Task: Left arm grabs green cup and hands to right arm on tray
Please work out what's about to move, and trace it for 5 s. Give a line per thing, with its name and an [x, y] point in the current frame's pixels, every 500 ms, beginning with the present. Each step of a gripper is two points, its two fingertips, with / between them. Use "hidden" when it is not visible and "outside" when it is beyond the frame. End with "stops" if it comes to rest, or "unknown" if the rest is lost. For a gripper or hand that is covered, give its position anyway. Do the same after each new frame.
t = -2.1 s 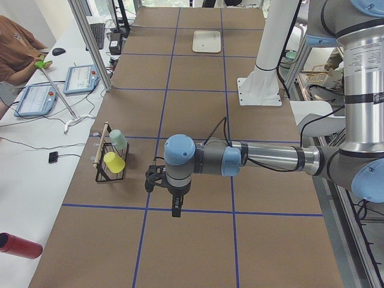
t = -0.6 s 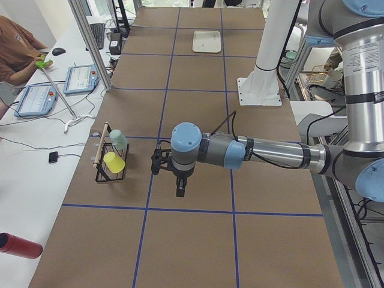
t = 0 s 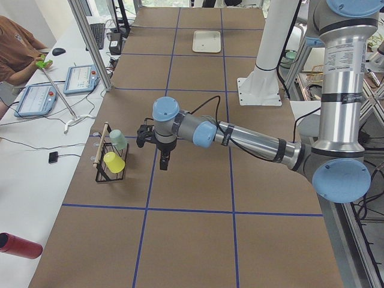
pale green cup: [118, 140] [118, 140] [118, 140] [118, 140] [118, 140] [119, 140] [119, 140] [120, 138] [121, 131] [123, 125] [135, 109]
robot's left gripper: [164, 167]/[167, 149] [147, 146]/[150, 130] [133, 138]/[137, 125] [125, 137]/[129, 124] [119, 140]/[123, 127] [117, 141]/[122, 128] [116, 142]/[121, 130] [116, 141]/[120, 131] [110, 138]/[114, 129] [116, 129]/[120, 120] [132, 107]/[135, 99]

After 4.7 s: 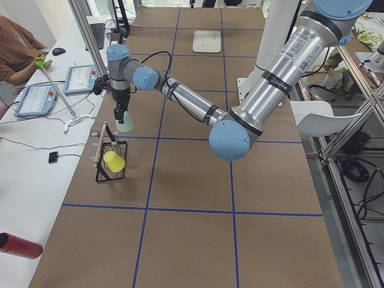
pale green cup: [124, 122] [142, 99] [161, 76] [176, 55] [181, 39] [186, 24] [191, 14] [193, 13] [194, 13] [199, 11] [203, 9]
robot's left gripper: [122, 123]/[125, 114] [145, 95]/[146, 86] [172, 68]/[170, 58] [182, 50]/[178, 40] [189, 40]/[183, 31] [192, 27]/[184, 18] [197, 22]/[188, 14] [198, 23]/[189, 16] [199, 23]/[190, 15] [204, 20]/[194, 13] [207, 18]/[198, 11]
robot's right gripper: [192, 8]/[191, 4] [191, 10]/[189, 7] [184, 12]/[182, 11] [180, 17]/[179, 17] [181, 23]/[181, 25] [185, 26]/[187, 32] [188, 22]/[191, 32] [193, 19]/[195, 31] [197, 18]/[200, 31] [199, 16]/[202, 30] [201, 14]/[204, 27]

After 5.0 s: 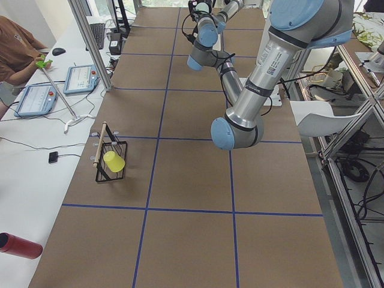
pale green cup: [203, 9] [204, 9] [204, 8] [204, 8] [201, 9] [187, 19] [189, 24] [191, 28] [194, 32] [199, 34] [203, 35]
robot's left gripper: [207, 18]/[198, 11] [209, 17]/[199, 10] [211, 17]/[202, 10] [213, 18]/[200, 9] [208, 26]/[195, 15] [195, 49]/[185, 35] [181, 64]/[174, 48] [172, 82]/[168, 66] [171, 87]/[166, 72] stops
robot's right gripper: [201, 14]/[204, 27] [203, 14]/[205, 25] [205, 16]/[206, 21] [205, 18]/[205, 19] [199, 16]/[199, 17] [187, 24]/[187, 25] [182, 31]/[182, 31] [186, 31]/[186, 31] [197, 30]/[197, 30] [202, 31]/[202, 31] [204, 32]/[204, 31]

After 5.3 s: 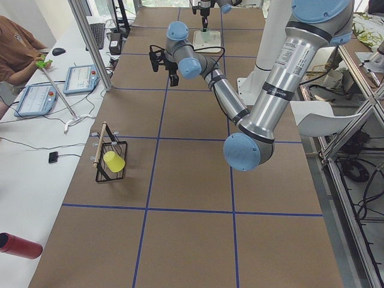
robot's left gripper: [172, 85]/[167, 70] [172, 85]/[167, 70] [170, 88]/[166, 73] [163, 116]/[163, 100] [158, 165]/[164, 148] [160, 204]/[168, 183] [168, 209]/[172, 187] [170, 207]/[173, 185] stops
robot's right gripper: [204, 32]/[204, 32] [205, 33]/[204, 31] [203, 24]/[202, 21] [194, 16]/[193, 12] [188, 6]/[187, 2] [187, 3]/outside [185, 3]/outside [186, 5]/[186, 0] stops

